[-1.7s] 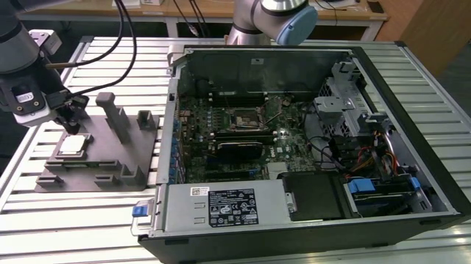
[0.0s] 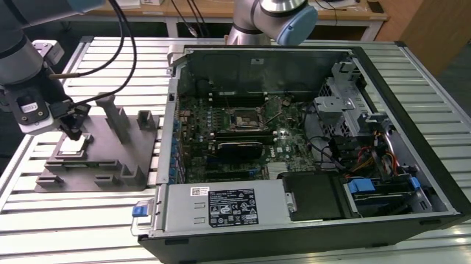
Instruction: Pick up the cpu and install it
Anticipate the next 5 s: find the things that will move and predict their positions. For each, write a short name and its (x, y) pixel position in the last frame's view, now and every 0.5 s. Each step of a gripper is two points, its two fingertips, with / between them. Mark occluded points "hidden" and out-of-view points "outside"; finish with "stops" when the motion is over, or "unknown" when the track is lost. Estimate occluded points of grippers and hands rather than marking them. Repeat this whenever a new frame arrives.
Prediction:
gripper: (81, 139)/(81, 139) (81, 140)/(81, 140) (80, 141)/(80, 141) (79, 142)/(79, 142) (78, 143)/(78, 143) (76, 143)/(76, 143) (75, 143)/(74, 143) (75, 145)/(75, 145) (75, 145)/(75, 145) (75, 145)/(75, 145) (81, 145)/(69, 145)

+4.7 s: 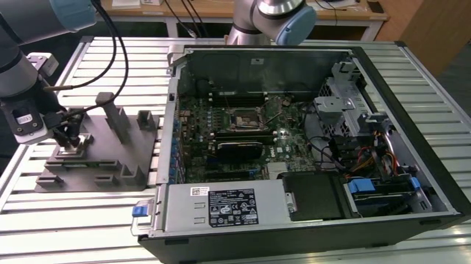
gripper: (78, 145)/(72, 145) (83, 145)/(66, 145) (86, 145)/(62, 144) (87, 145)/(60, 144) (87, 145)/(60, 144) (88, 145)/(60, 145) (88, 146)/(61, 145) stops

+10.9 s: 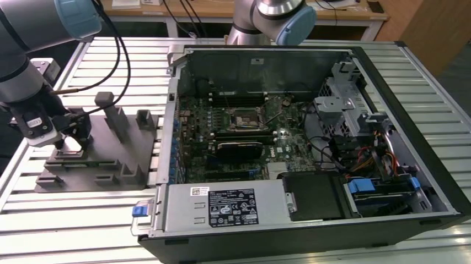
silver square CPU: (72, 145) (72, 145) (71, 144) (70, 142) (68, 140) (66, 137) (64, 135) (61, 132) (58, 128) (54, 124) (51, 120)
gripper: (87, 147)/(67, 148) (87, 147)/(67, 148) (87, 146)/(66, 147) (86, 145)/(65, 145) (84, 143)/(64, 144) (83, 141)/(62, 142) (81, 139)/(60, 139) (79, 136)/(57, 136) (76, 133)/(54, 133) (74, 129)/(51, 130) (71, 125)/(47, 126)

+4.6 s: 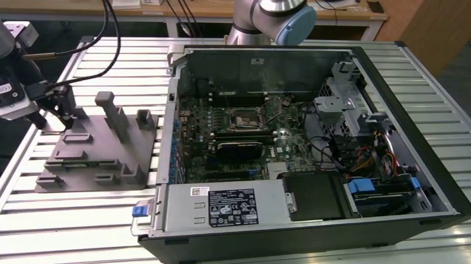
silver square CPU: (54, 123) (50, 119) (46, 115) (43, 111) (39, 108) (35, 104) (32, 99) (28, 95) (24, 91) (20, 86) (16, 82)
gripper: (73, 128)/(50, 129) (70, 124)/(47, 125) (67, 120)/(43, 121) (64, 116)/(40, 117) (61, 112)/(36, 113) (58, 109)/(33, 109) (55, 105)/(29, 105) (52, 101)/(26, 101) (49, 97)/(22, 97) (45, 92)/(18, 93) (42, 87)/(14, 88)

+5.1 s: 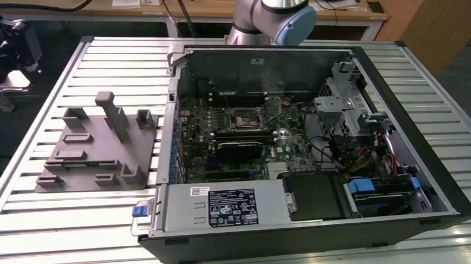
silver square CPU: (15, 81) (12, 77) (11, 75) (10, 74) (13, 74) (16, 74) (22, 74) (29, 74) (36, 74) (43, 74) (50, 73)
gripper: (41, 87)/(13, 87) (38, 83)/(10, 83) (36, 80)/(7, 81) (36, 80)/(7, 81) (38, 80)/(9, 80) (42, 80)/(13, 80) (47, 80)/(18, 80) (54, 80)/(25, 80) (60, 80)/(32, 80) (67, 80)/(38, 80) (74, 80)/(45, 80)

